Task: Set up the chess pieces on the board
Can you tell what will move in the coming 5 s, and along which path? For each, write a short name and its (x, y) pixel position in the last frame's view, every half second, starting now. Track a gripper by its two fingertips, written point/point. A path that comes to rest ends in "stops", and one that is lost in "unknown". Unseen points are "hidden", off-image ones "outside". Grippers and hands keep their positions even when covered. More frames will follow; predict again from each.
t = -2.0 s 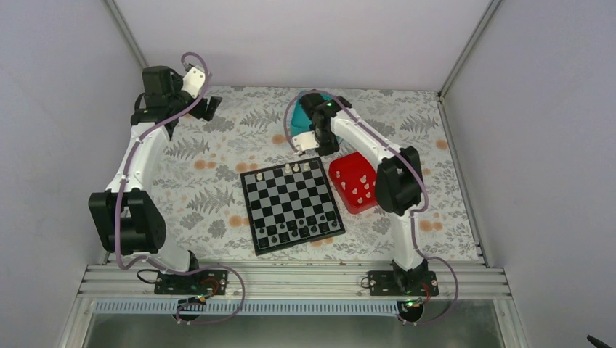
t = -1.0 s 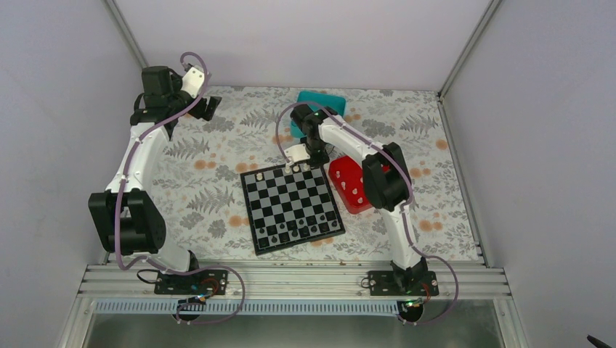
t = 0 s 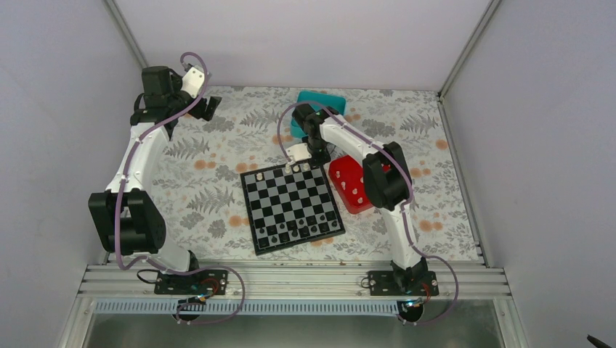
robot's right gripper: (315, 164)/(314, 161) (317, 166)/(314, 158) (365, 148)/(366, 138) (365, 175)/(367, 166) (363, 178)/(365, 169) (363, 180)/(364, 173) (364, 177)/(365, 175) (331, 142)/(331, 140) (277, 169)/(276, 166) (271, 176)/(270, 173) (268, 170)/(267, 168)

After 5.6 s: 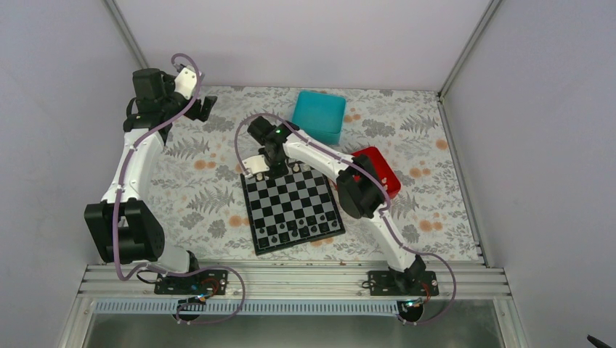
robot's right gripper: (269, 175)/(268, 173) (270, 178)/(266, 169) (272, 170)/(268, 160) (274, 175)/(270, 163) (272, 178)/(267, 166) (269, 178)/(265, 166) (268, 176)/(264, 164) (278, 176)/(274, 163) (329, 147)/(331, 132) (369, 171)/(373, 157) (360, 181)/(362, 169)

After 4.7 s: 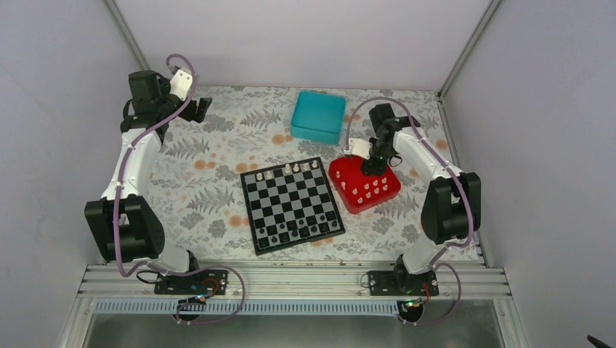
robot's right gripper: (364, 175)/(367, 162) (357, 185)/(359, 173) (355, 192)/(357, 180) (355, 193)/(356, 185) (355, 190)/(356, 188) (350, 164)/(350, 162) (321, 170)/(320, 168) (317, 175)/(317, 172) stops

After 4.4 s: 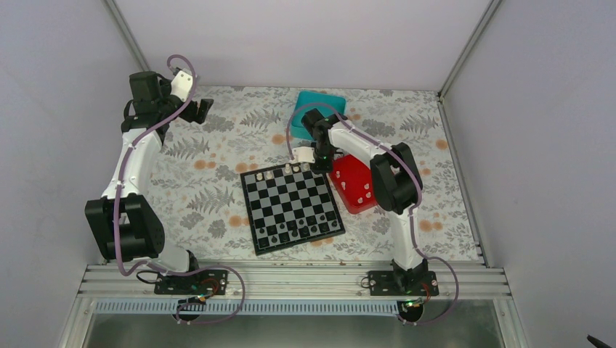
robot's right gripper: (317, 173)/(317, 170) (318, 174)/(317, 169) (337, 166)/(338, 157) (369, 184)/(372, 174) (368, 186)/(371, 176) (367, 189)/(370, 181) (367, 183)/(367, 181) (334, 147)/(334, 145) (313, 169)/(313, 167) (309, 174)/(309, 172) (308, 174)/(308, 172)

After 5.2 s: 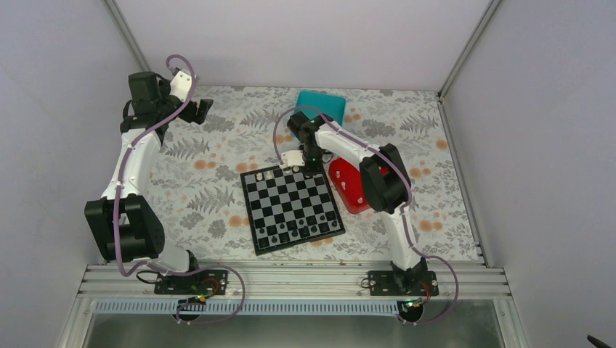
robot's right gripper: (308, 175)/(308, 173) (308, 175)/(307, 169) (343, 153)/(344, 143) (373, 176)/(377, 166) (373, 182)/(377, 173) (375, 184)/(378, 176) (376, 183)/(378, 180) (369, 162)/(370, 161) (309, 154)/(309, 151) (300, 172)/(299, 169) (298, 177)/(298, 174)

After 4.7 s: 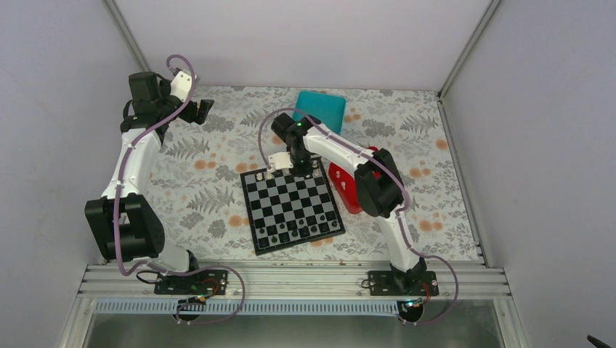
robot's right gripper: (298, 175)/(298, 172) (298, 176)/(297, 174) (299, 178)/(298, 175) (300, 179)/(299, 174) (315, 154)/(315, 144) (385, 175)/(387, 165) (383, 174)/(383, 162) (386, 178)/(382, 168) (387, 183)/(384, 174) (385, 184)/(383, 178) (386, 178)/(385, 176)

